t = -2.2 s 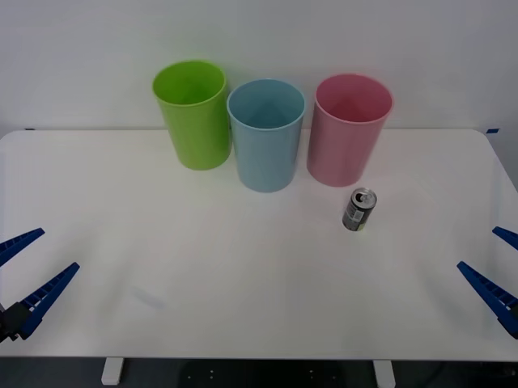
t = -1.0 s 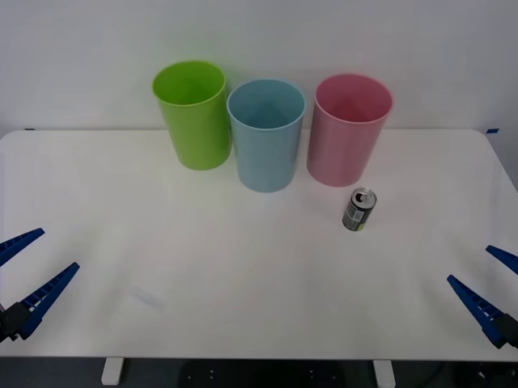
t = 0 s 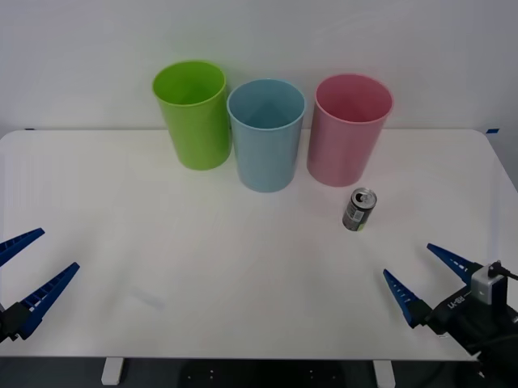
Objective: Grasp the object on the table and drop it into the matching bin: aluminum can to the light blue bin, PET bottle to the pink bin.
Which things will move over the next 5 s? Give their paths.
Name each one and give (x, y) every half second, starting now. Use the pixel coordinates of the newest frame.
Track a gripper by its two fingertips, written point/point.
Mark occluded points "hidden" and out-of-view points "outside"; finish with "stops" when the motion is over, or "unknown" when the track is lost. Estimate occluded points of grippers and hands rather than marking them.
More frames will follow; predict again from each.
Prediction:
black aluminum can: (359, 209) (359, 209) (359, 209) (359, 209) (359, 209) (359, 209) (359, 210) (357, 209) (358, 206) (365, 201) (370, 192)
right gripper: (384, 270)/(428, 245) (367, 258)/(412, 236) (355, 245)/(397, 226) (346, 232)/(388, 215) (338, 220)/(379, 205) (331, 211)/(372, 195) (330, 207)/(366, 193) (338, 205)/(361, 196) (342, 203)/(362, 195) (348, 198)/(369, 190) (351, 190)/(374, 182)

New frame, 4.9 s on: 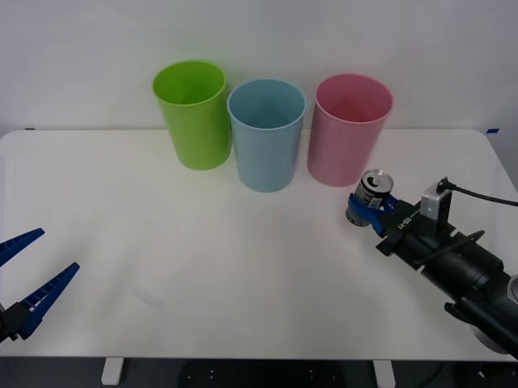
black aluminum can: (369, 198) (370, 175) (358, 127) (338, 85) (311, 66) (281, 63) (266, 60) (265, 58) hidden hidden hidden
right gripper: (351, 195)/(374, 188) (350, 173)/(375, 165) (337, 125)/(362, 118) (317, 83)/(343, 76) (292, 64)/(316, 57) (263, 60)/(286, 53) (248, 58)/(272, 51) (244, 57)/(272, 48) (238, 60)/(280, 45) (257, 72)/(298, 54) (290, 107)/(327, 81)

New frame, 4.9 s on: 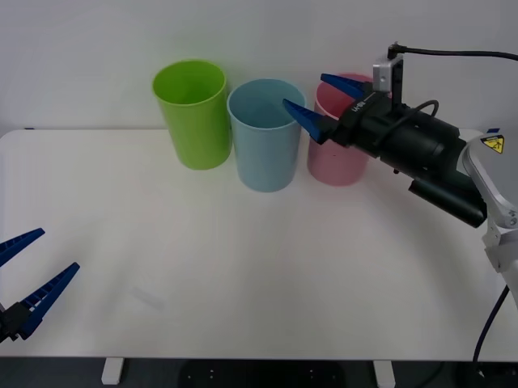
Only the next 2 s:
right gripper: (283, 100)/(321, 76) (332, 152)/(365, 117) (376, 201)/(407, 158) (417, 244)/(450, 198) (437, 270)/(470, 223)

